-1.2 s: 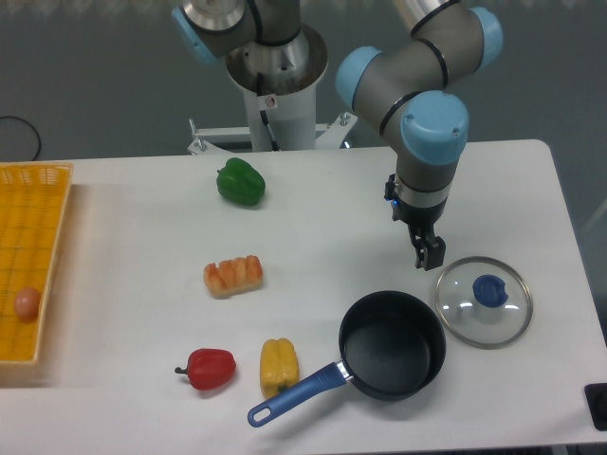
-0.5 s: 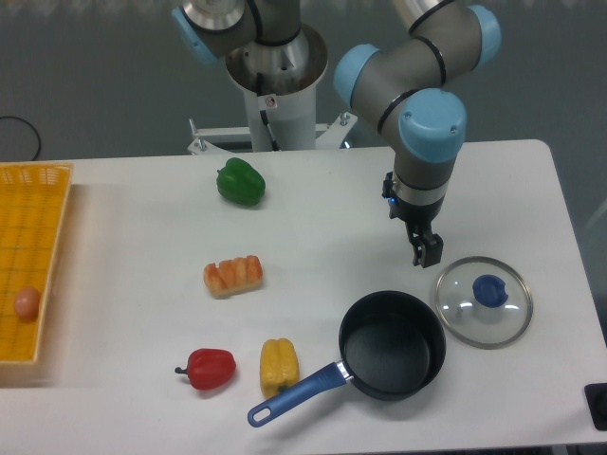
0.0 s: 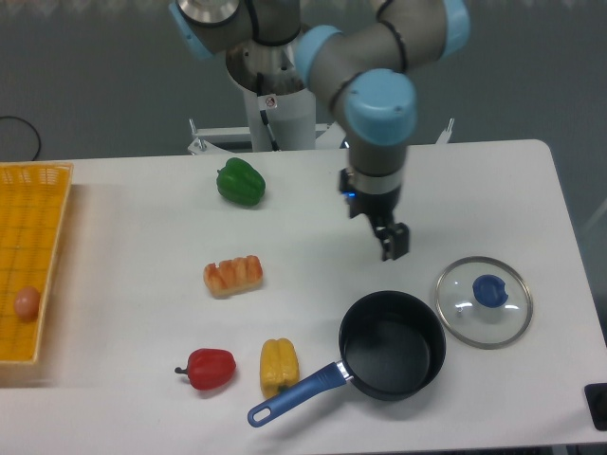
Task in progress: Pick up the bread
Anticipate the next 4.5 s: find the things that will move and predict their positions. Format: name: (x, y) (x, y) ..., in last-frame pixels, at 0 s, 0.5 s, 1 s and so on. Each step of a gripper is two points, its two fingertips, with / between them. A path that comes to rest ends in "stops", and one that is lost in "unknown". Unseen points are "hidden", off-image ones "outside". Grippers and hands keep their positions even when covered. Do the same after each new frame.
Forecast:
orange-brown bread loaf: (233, 275) (233, 275) (233, 275) (233, 275) (233, 275) (233, 275) (233, 275) (235, 275) (241, 272) (271, 263)
gripper: (388, 255)/(357, 216) (288, 273)/(264, 232) (241, 286)/(227, 243) (227, 295)/(217, 253) (230, 290)/(220, 248) (232, 293)/(222, 252) (237, 289)/(230, 261) (237, 285)/(231, 266) (243, 282)/(237, 263) (273, 274)/(264, 255)

